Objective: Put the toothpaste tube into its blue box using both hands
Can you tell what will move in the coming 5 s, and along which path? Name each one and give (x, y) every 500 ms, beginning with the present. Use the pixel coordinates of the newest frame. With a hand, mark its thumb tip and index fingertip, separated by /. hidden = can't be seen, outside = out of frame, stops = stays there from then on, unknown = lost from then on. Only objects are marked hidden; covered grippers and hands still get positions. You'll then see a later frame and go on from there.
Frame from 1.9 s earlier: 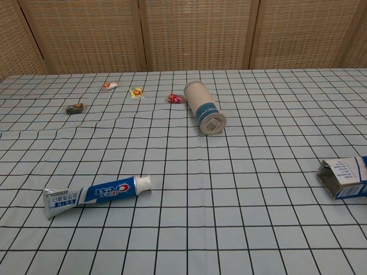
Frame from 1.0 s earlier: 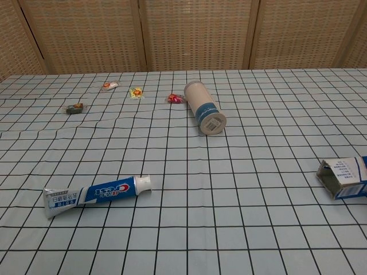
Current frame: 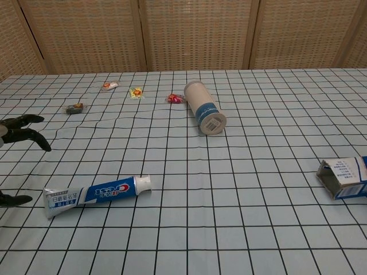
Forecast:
blue and white toothpaste tube: (97, 194) (97, 194) (97, 194) (97, 194) (77, 153) (49, 102) (42, 97) (39, 95) (42, 96) (48, 89) (68, 50)
blue toothpaste box: (366, 174) (366, 174) (366, 174) (366, 174) (366, 174) (366, 174) (366, 174) (366, 174) (366, 178) (350, 159) (312, 112)
left robot hand: (32, 199)/(49, 151) (67, 208)/(80, 166) (80, 212)/(90, 176) (87, 206)/(93, 184) (66, 162)/(71, 144) (37, 109)/(43, 93) (31, 104)/(36, 87) (28, 102)/(33, 85) (31, 104)/(37, 87) (36, 97)/(42, 80) (55, 55)/(64, 37)
right robot hand: outside outside outside outside outside (366, 175)/(362, 117) (366, 182)/(361, 129) outside outside (347, 170)/(341, 139) (305, 121)/(302, 91)

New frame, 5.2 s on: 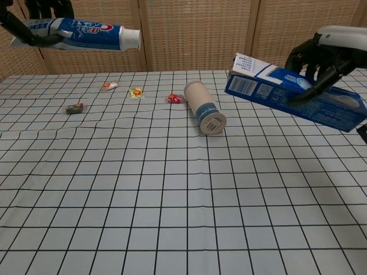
blue and white toothpaste tube: (76, 34) (111, 23) (130, 25) (151, 30) (177, 34) (196, 21) (208, 5) hidden hidden hidden hidden
blue toothpaste box: (297, 93) (279, 79) (282, 76) (283, 77) (280, 76) (275, 63) (282, 42) (301, 28) (316, 61) (331, 121) (324, 156)
left robot hand: (63, 38)/(72, 21) (99, 23)/(110, 6) (120, 24)/(132, 9) (140, 30)/(152, 15) (165, 34)/(176, 19) (187, 20)/(198, 11) (201, 1)/(214, 0) outside outside (97, 65)/(130, 21) (45, 100)/(75, 53)
right robot hand: (288, 102)/(287, 71) (271, 89)/(271, 57) (274, 85)/(274, 54) (275, 87)/(275, 55) (271, 85)/(271, 53) (267, 71)/(268, 40) (273, 48)/(280, 17) (290, 30)/(300, 1) (305, 65)/(311, 37) (321, 129)/(319, 98) (310, 166)/(306, 135)

